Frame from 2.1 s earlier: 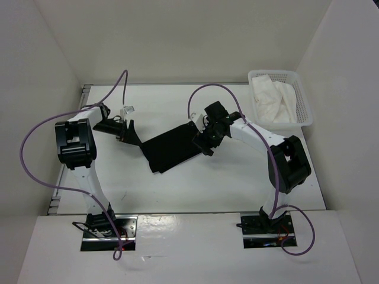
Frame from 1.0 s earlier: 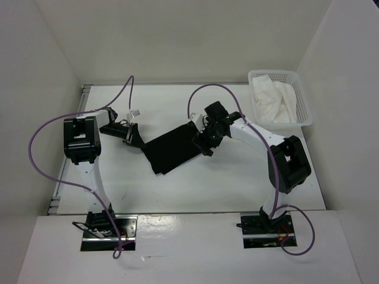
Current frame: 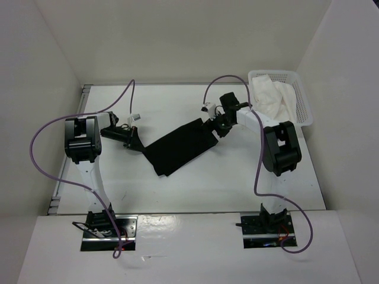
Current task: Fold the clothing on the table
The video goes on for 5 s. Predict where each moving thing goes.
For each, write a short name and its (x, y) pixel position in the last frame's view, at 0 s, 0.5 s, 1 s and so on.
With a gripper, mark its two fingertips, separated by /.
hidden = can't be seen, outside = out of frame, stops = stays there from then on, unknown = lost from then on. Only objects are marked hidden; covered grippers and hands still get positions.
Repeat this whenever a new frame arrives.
black garment: (179, 147) (179, 147) (179, 147) (179, 148) (179, 149) (180, 148) (182, 145) (179, 146) (174, 151) (171, 156) (171, 157)
robot's right gripper: (208, 144)/(217, 135) (207, 138)/(215, 132) (204, 138)/(211, 133) (204, 139)/(208, 135) (204, 139)/(206, 137) (206, 138)/(206, 138) (212, 132)/(212, 132) (197, 128)/(197, 128) (184, 138)/(184, 138) (173, 149)/(173, 149) (171, 156)/(171, 156)

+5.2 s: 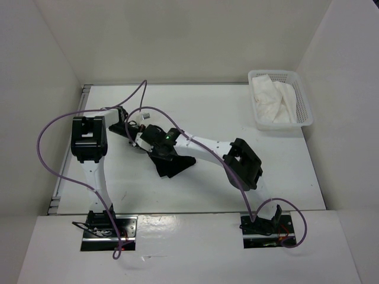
robot's right gripper: (169, 154)/(169, 154) (169, 153)/(169, 153) (163, 161)/(163, 161) (159, 181)/(160, 162) (151, 160)/(156, 138) (190, 148)/(200, 131) (186, 153)/(196, 137) (183, 158)/(193, 141) (180, 168)/(185, 149) (178, 163)/(183, 144) (177, 167)/(182, 148)

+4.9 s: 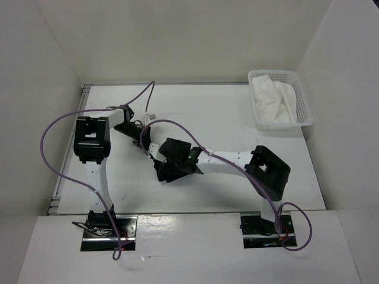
robot's left gripper: (154, 152)/(154, 152) (154, 152)/(154, 152) (156, 153)/(156, 153) (157, 153)/(157, 153) (158, 154)/(158, 154) (159, 154)/(159, 154) (159, 154)/(159, 154) (151, 152)/(152, 152) (133, 141)/(137, 142) (156, 132)/(157, 135) (165, 147)/(167, 148)
robot's right gripper: (177, 166)/(182, 147) (176, 169)/(180, 150) (174, 165)/(178, 147) (170, 159)/(175, 140) (167, 157)/(172, 138) (163, 153)/(168, 135) (157, 147)/(164, 129) (156, 151)/(163, 132) (190, 136)/(201, 118) (200, 140)/(212, 123) (200, 141)/(212, 125)

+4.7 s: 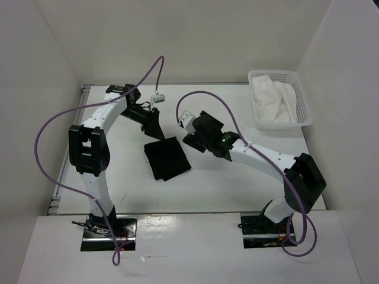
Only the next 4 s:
robot's left gripper: (164, 136)/(165, 139) (163, 148)/(165, 150) (154, 161)/(156, 160) (135, 106)/(142, 114) (86, 126)/(109, 127) (87, 139)/(109, 138) stops
robot's right gripper: (200, 140)/(212, 123) (201, 143)/(212, 126) (201, 146)/(212, 129) (230, 116)/(249, 105) (272, 123)/(297, 123) (270, 130)/(294, 131) (269, 133)/(293, 133) stops

